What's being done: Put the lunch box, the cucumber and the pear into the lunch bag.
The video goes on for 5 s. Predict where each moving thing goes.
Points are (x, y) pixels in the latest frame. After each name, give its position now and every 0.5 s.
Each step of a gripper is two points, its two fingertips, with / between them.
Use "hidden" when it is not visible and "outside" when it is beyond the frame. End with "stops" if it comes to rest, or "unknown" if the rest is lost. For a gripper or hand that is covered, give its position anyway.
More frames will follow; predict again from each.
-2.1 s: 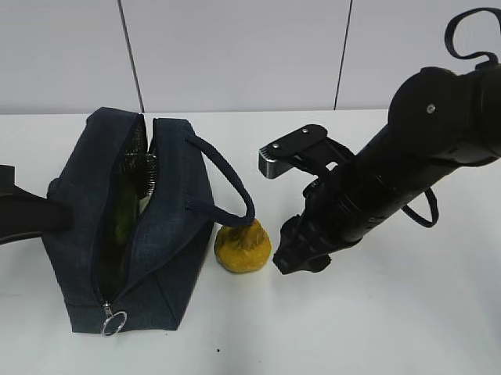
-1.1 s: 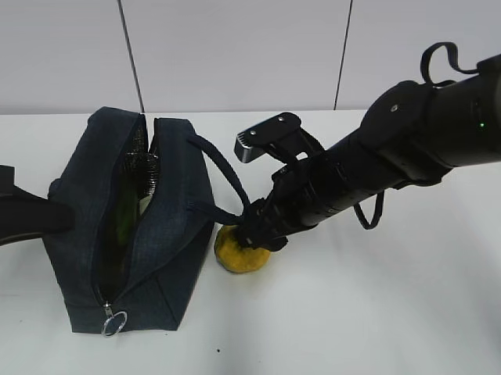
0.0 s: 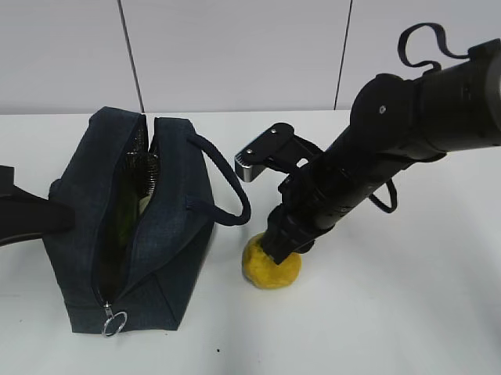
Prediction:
yellow pear: (272, 261) (296, 213) (247, 118) (161, 91) (128, 150) (147, 195) (149, 196) (150, 197) (179, 190) (214, 182) (248, 179)
dark blue lunch bag: (130, 222) (130, 222) (130, 222) (130, 222) (130, 222) (130, 222) (131, 222) (131, 223) (171, 213) (220, 202) (249, 198)
robot's left gripper: (67, 221)/(67, 220) (67, 221)/(67, 220) (67, 221)/(68, 220) (66, 220)/(66, 219) (65, 219)/(66, 219) (65, 219)/(66, 218) (65, 219)/(66, 218) (65, 218)/(66, 218) (66, 214)/(67, 213) (135, 181)/(136, 181) (181, 180)/(182, 179)
robot's right gripper: (266, 243)/(275, 233) (298, 204)/(308, 192) (268, 90)/(283, 83) (184, 63)/(199, 61) (137, 128)/(154, 120) (142, 82)/(174, 68) (182, 146)/(216, 138) (185, 186)/(214, 181) (213, 172)/(213, 172) (294, 152)/(294, 152) (327, 161)/(327, 161)

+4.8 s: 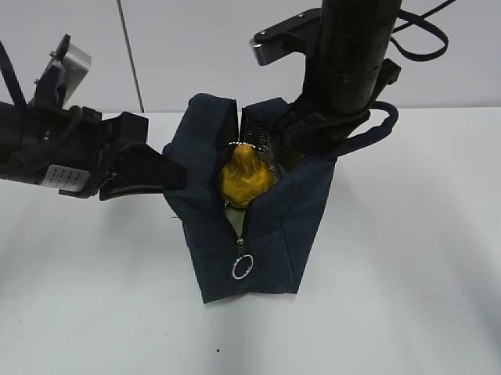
yellow pear: (245, 177) (253, 182) (253, 187) (250, 191) stops
robot's left gripper: (181, 179)/(182, 178) (183, 182)/(185, 180) (184, 190)/(199, 178) (186, 193)/(201, 180) (186, 193)/(201, 181) (173, 213)/(189, 210) (194, 215)/(213, 215) (194, 205)/(204, 205) (199, 205)/(199, 205) (202, 212)/(202, 212) (202, 212)/(202, 212)
robot's right gripper: (330, 147)/(330, 147) (319, 171)/(325, 167) (257, 184)/(288, 169) (260, 134)/(292, 119) (281, 74)/(318, 61) (320, 111)/(354, 94) (319, 265)/(347, 234) (320, 278)/(348, 246) (321, 296)/(343, 255) (315, 321)/(339, 283) (319, 321)/(344, 284)

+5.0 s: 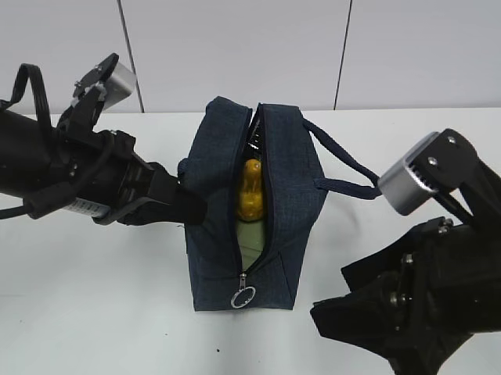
robot's left gripper: (202, 212)/(202, 212) (202, 212)/(202, 212) (204, 209)/(204, 209) (203, 204)/(203, 204) (202, 193)/(202, 193) stops
robot's right gripper: (319, 321)/(344, 284) (295, 295)/(326, 273) (283, 317)/(313, 295) (290, 300)/(316, 274) (268, 347)/(287, 314) (284, 346)/(299, 321) (286, 319)/(306, 302) (270, 341)/(287, 319) (253, 326)/(270, 300) (255, 303)/(270, 275) (244, 309)/(257, 280)

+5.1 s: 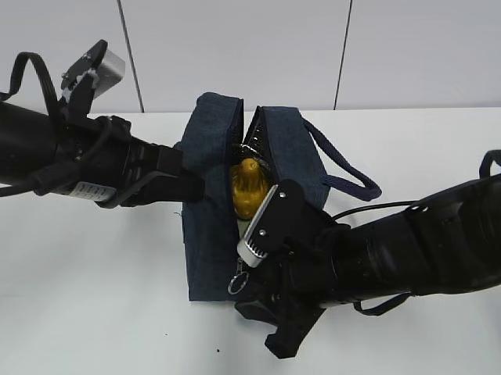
yellow pear: (250, 191) (251, 189) (256, 183) (261, 179) (262, 179) (261, 179) (260, 179) stops
dark blue lunch bag: (250, 198) (250, 197) (254, 196) (259, 195) (261, 195) (261, 195) (261, 194) stops
robot's left gripper: (201, 190)/(201, 189) (202, 189)/(202, 189) (208, 189)/(208, 189) (215, 195)/(216, 195) stops
robot's right gripper: (242, 309)/(256, 279) (236, 303)/(251, 270) (235, 302)/(251, 267) (238, 291)/(256, 262) (249, 278)/(261, 263) (255, 273)/(259, 267) (265, 268)/(265, 267) (254, 283)/(271, 258) (269, 283)/(291, 248) (241, 298)/(260, 263) (245, 311)/(262, 280)

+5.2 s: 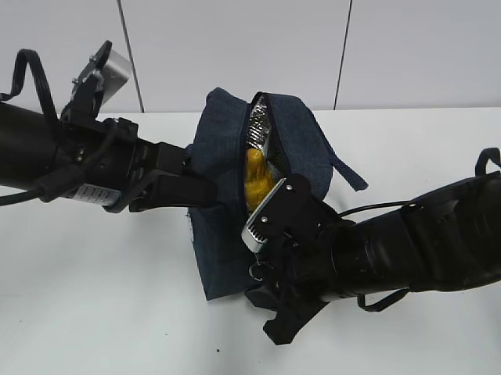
dark blue lunch bag: (257, 194) (257, 194) (257, 194) (257, 194) (257, 194) (255, 194) (254, 195) (251, 196) (246, 197) stops
robot's left gripper: (213, 195)/(213, 195) (213, 195)/(213, 195) (213, 195)/(213, 195) (213, 195)/(213, 195) (213, 195)/(213, 195) (213, 194)/(213, 194) (213, 194)/(213, 194) (212, 201)/(223, 198) (208, 210)/(224, 207) (208, 211)/(224, 208) (215, 216)/(222, 214)
robot's right gripper: (252, 300)/(266, 276) (252, 294)/(258, 283) (249, 287)/(255, 276) (260, 281)/(265, 273) (262, 277)/(262, 277) (259, 257)/(259, 256) (264, 242)/(264, 241) (266, 226)/(267, 225) (264, 207)/(264, 207) (249, 175)/(250, 175) (241, 167)/(241, 167)

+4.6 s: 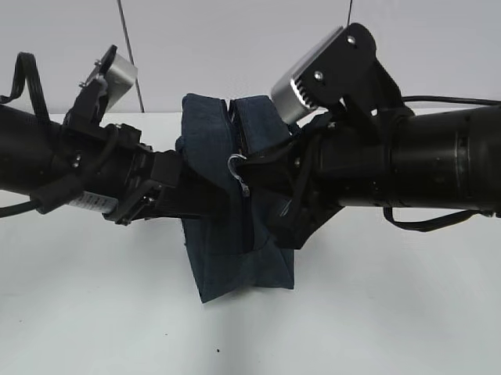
dark blue lunch bag: (242, 196) (244, 200) (245, 211) (243, 221) (239, 230) (242, 230) (243, 230) (243, 231) (245, 233) stops
robot's left gripper: (208, 209)/(224, 206) (219, 219)/(222, 219) (221, 235)/(222, 234) (215, 257)/(216, 257) (206, 275)/(207, 275) (206, 276)/(207, 276) (204, 280)/(204, 280) (204, 280)/(205, 280) (204, 282)/(204, 282) (201, 289)/(201, 289) (193, 280)/(201, 284)
robot's right gripper: (245, 170)/(246, 170) (244, 166)/(244, 166) (250, 148)/(250, 148) (241, 138)/(241, 137) (248, 110)/(249, 110) (262, 89)/(263, 89) (248, 107)/(248, 107) (269, 90)/(269, 90) (275, 97)/(275, 97) (291, 103)/(292, 103) (285, 110)/(286, 110)

